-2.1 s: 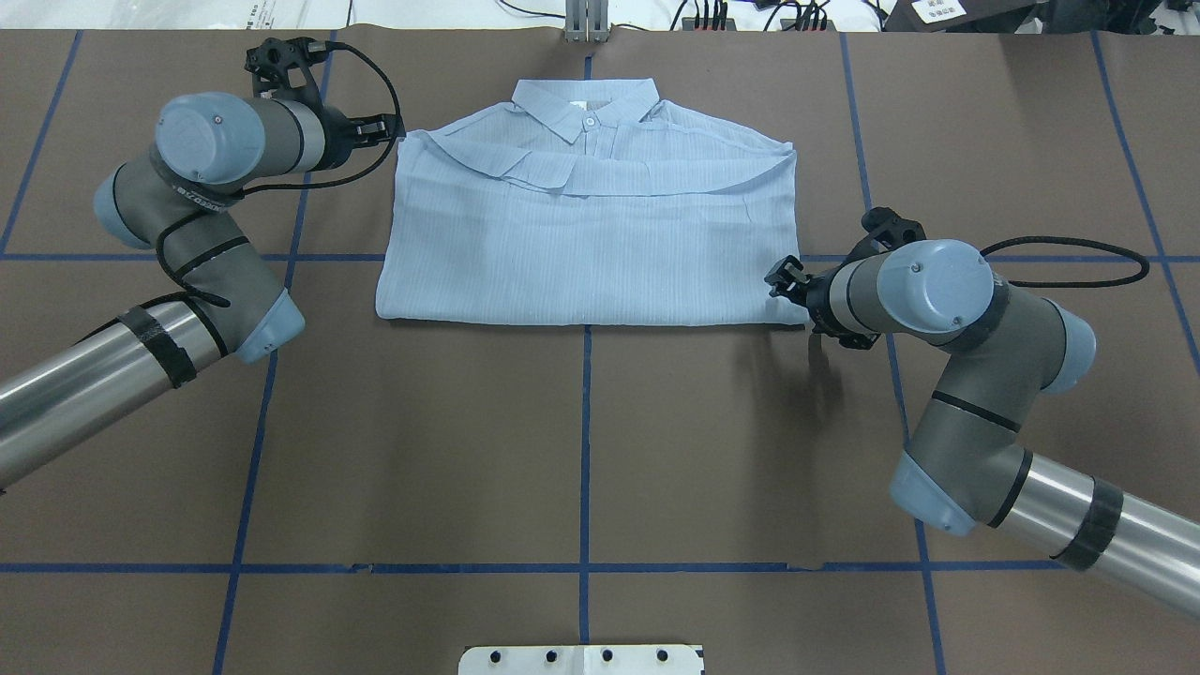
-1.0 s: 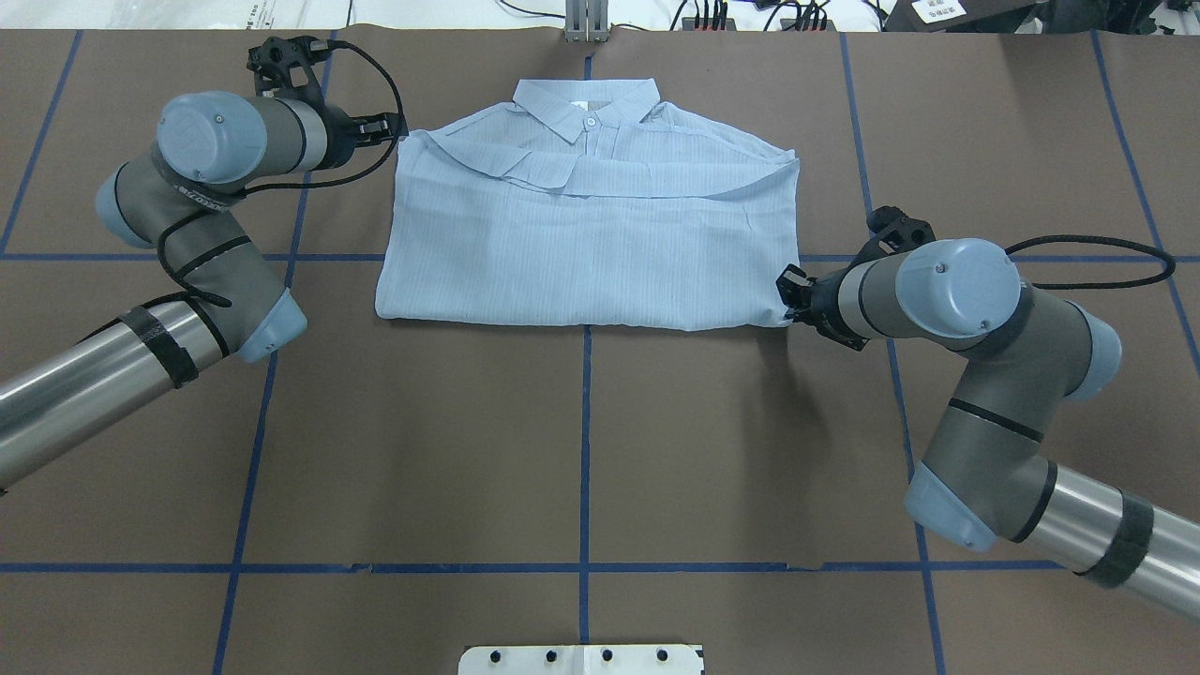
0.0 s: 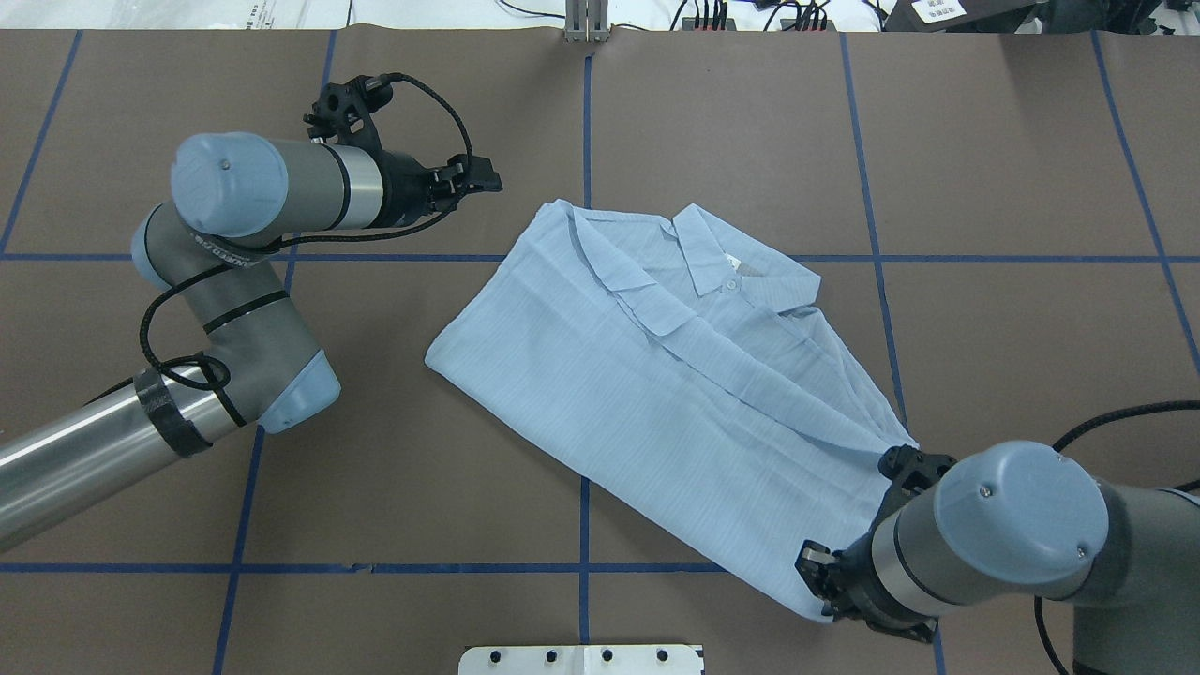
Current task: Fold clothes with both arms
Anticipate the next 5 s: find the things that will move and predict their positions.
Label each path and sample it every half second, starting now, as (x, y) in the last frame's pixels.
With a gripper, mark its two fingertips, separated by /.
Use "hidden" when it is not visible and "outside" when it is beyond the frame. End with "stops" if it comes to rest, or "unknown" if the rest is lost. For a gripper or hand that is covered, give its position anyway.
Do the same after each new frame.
light blue shirt: (679, 388) (695, 425) stops
robot's left gripper: (458, 204)/(501, 185) (455, 302)/(498, 273) (427, 367)/(471, 333) (441, 403)/(488, 371) (444, 415)/(490, 384) (448, 414)/(485, 390) (442, 375)/(467, 358) (455, 339)/(458, 337) (448, 344)/(463, 334) (431, 357)/(462, 337) (431, 360)/(460, 342)
robot's right gripper: (828, 608)/(829, 609) outside (762, 465)/(833, 527) (741, 365)/(804, 426) (739, 367)/(801, 427) (737, 372)/(799, 431) (735, 376)/(797, 434) (721, 375)/(782, 433) (716, 368)/(777, 426) stops

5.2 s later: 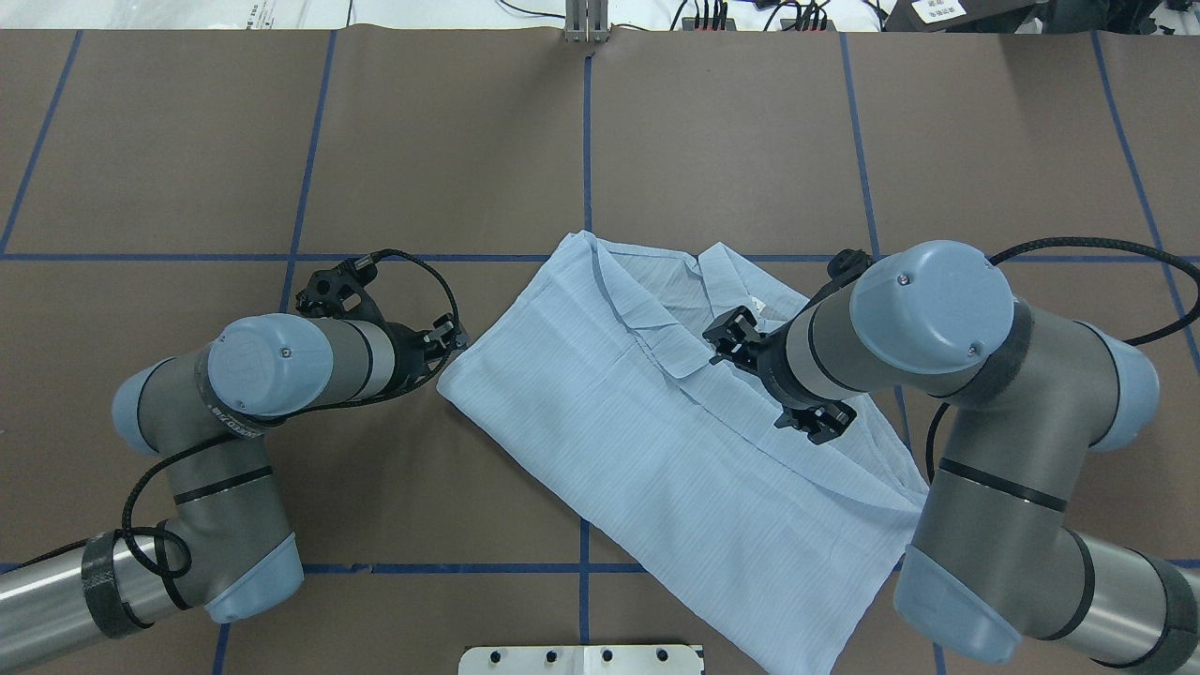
light blue shirt: (698, 429) (698, 429) (698, 429) (698, 429) (658, 401) (627, 373) (602, 349) stops
robot's left gripper: (430, 364)/(461, 343) (428, 379)/(461, 356) (437, 390)/(464, 371) (453, 381)/(454, 381) (433, 286)/(434, 286) (458, 150)/(459, 149) (444, 141)/(475, 127) (421, 178)/(476, 160) (361, 199)/(421, 190) (339, 215)/(400, 210) (336, 215)/(397, 209)
robot's right gripper: (718, 360)/(778, 417) (720, 360)/(779, 417) (721, 357)/(780, 413) (720, 355)/(779, 412) (721, 358)/(780, 413) (719, 352)/(778, 405) (695, 352)/(755, 404) (683, 349)/(748, 390) (685, 411)/(761, 417) (685, 482)/(753, 450) (663, 484)/(726, 447)

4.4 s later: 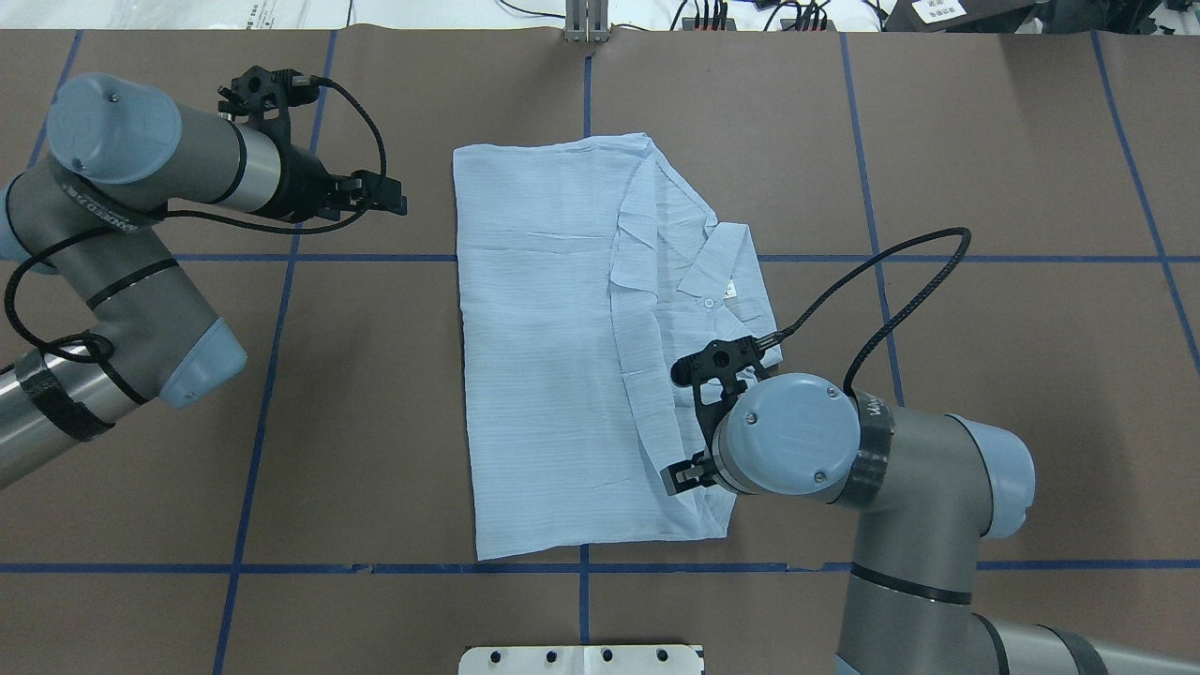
robot's left gripper: (343, 211)/(404, 206) (335, 215)/(397, 209) (339, 215)/(400, 207) (344, 219)/(406, 209) (350, 221)/(411, 210) (357, 226)/(417, 213) (359, 227)/(420, 214) (360, 229)/(421, 216) (363, 233)/(424, 221) (375, 250)/(436, 240) (378, 256)/(439, 245)
robot's right gripper: (689, 474)/(761, 449) (663, 484)/(727, 447) (664, 486)/(727, 449) (659, 490)/(721, 452) (688, 471)/(748, 432) (787, 451)/(846, 409) (769, 441)/(837, 412) (683, 445)/(751, 476) (671, 469)/(713, 523) (677, 487)/(714, 539) (689, 498)/(723, 545)

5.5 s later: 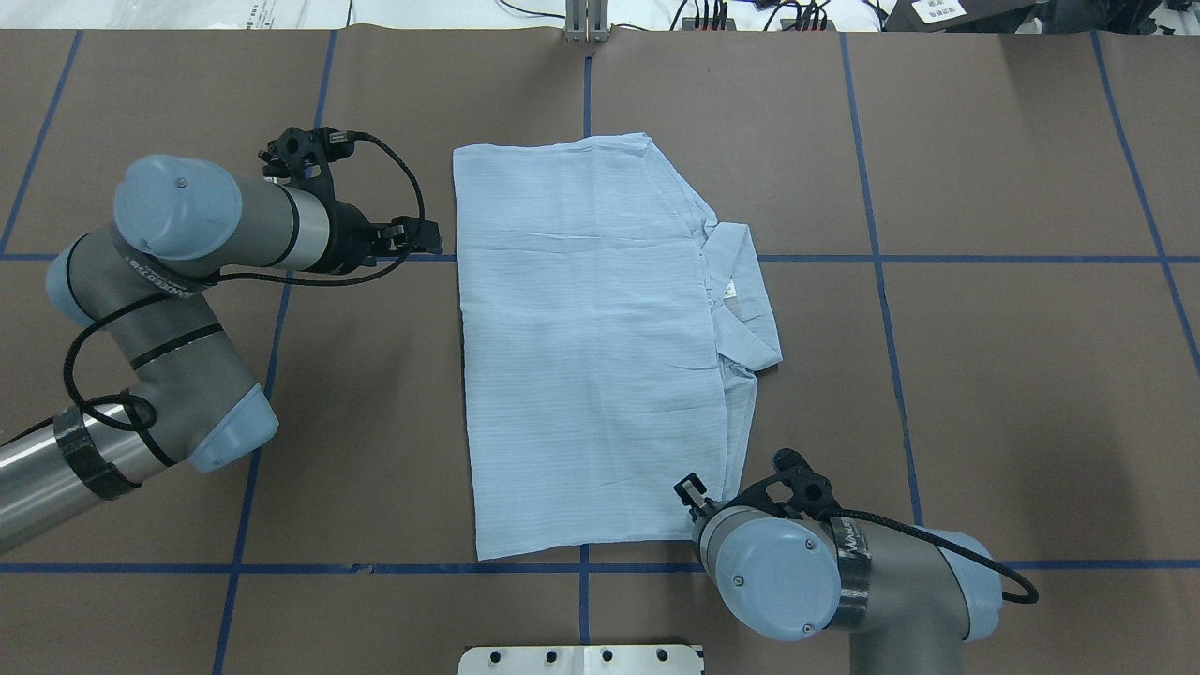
light blue shirt: (602, 349) (602, 349) (602, 349) (602, 354) (602, 354) (602, 354) (602, 355) (602, 356) (603, 362) (605, 392) (604, 374)
robot's left gripper: (378, 256)/(439, 245) (382, 262)/(443, 250) (430, 341)/(487, 311) (447, 488)/(501, 448) (453, 538)/(502, 500) (456, 546)/(501, 512) (460, 559)/(503, 527) (474, 553)/(497, 536) (487, 556)/(488, 556) (482, 579)/(483, 579) (468, 507)/(469, 507)
robot's right gripper: (698, 506)/(723, 540) (708, 523)/(708, 523) (701, 527)/(701, 527) (699, 539)/(700, 539) (699, 541)/(699, 541) (699, 541)/(700, 541) (699, 542)/(700, 542) (700, 543)/(700, 543) (698, 545)/(698, 546) (706, 571)/(707, 571) (705, 457)/(705, 458)

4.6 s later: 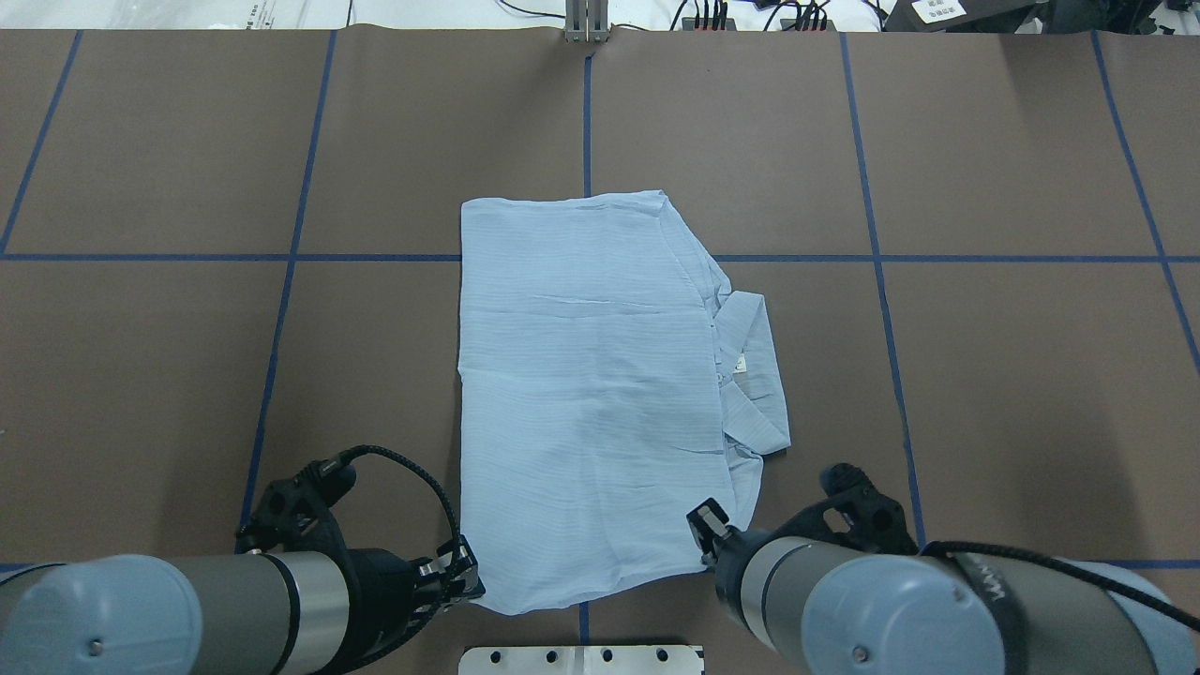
light blue shirt: (606, 401) (603, 363) (599, 334) (598, 313) (597, 303) (596, 299) stops
robot's left gripper: (478, 580)/(479, 579) (473, 454)/(474, 453) (496, 305)/(496, 305) (488, 229)/(488, 229) (472, 203)/(473, 203) (468, 202)/(469, 202) (450, 207)/(476, 192) (411, 196)/(466, 175) (319, 205)/(375, 200) (147, 169)/(204, 177) outside
robot's right gripper: (711, 556)/(712, 557) (692, 409)/(692, 409) (668, 276)/(669, 277) (661, 213)/(661, 213) (675, 197)/(675, 197) (658, 188)/(659, 188) (645, 172)/(668, 194) (672, 128)/(728, 163) (808, 106)/(870, 127) (965, 65)/(1034, 73) (1054, 76)/(1126, 79)

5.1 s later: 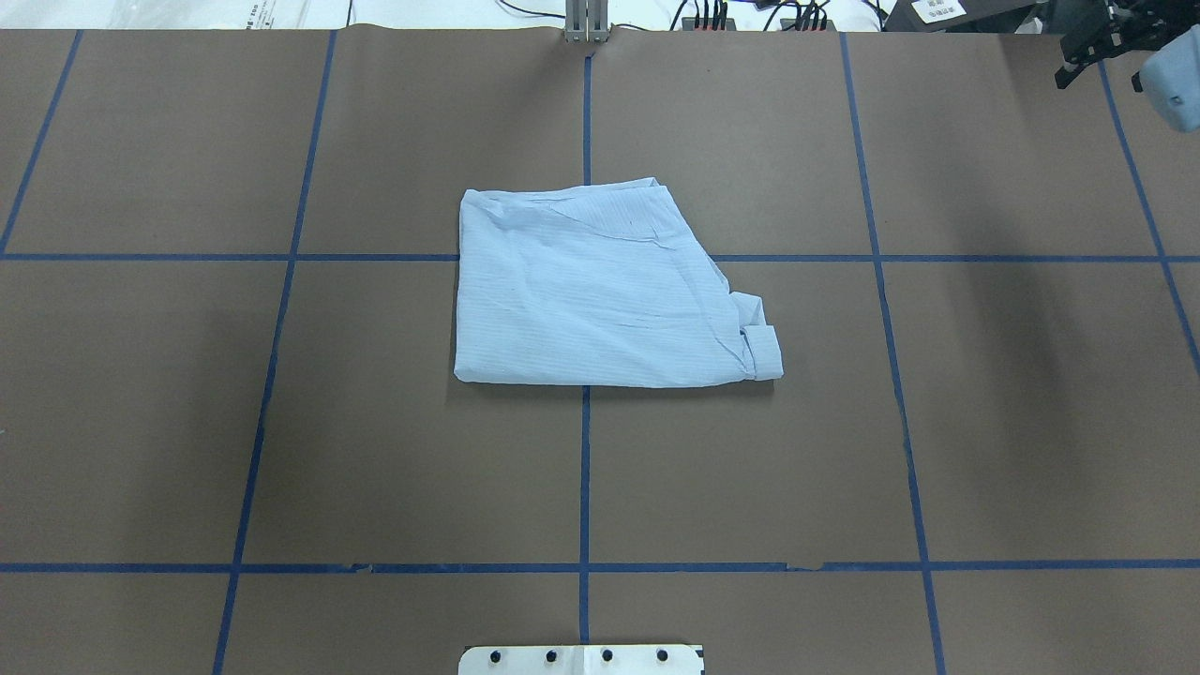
robot's right gripper: (1059, 82)/(1130, 85) (1061, 106)/(1129, 107) (1089, 133)/(1159, 133) (1091, 137)/(1161, 137) (1100, 135)/(1167, 138) (1118, 161)/(1186, 165) (1107, 194)/(1172, 191) (1109, 198)/(1175, 195) (1155, 193)/outside (1193, 202)/outside outside

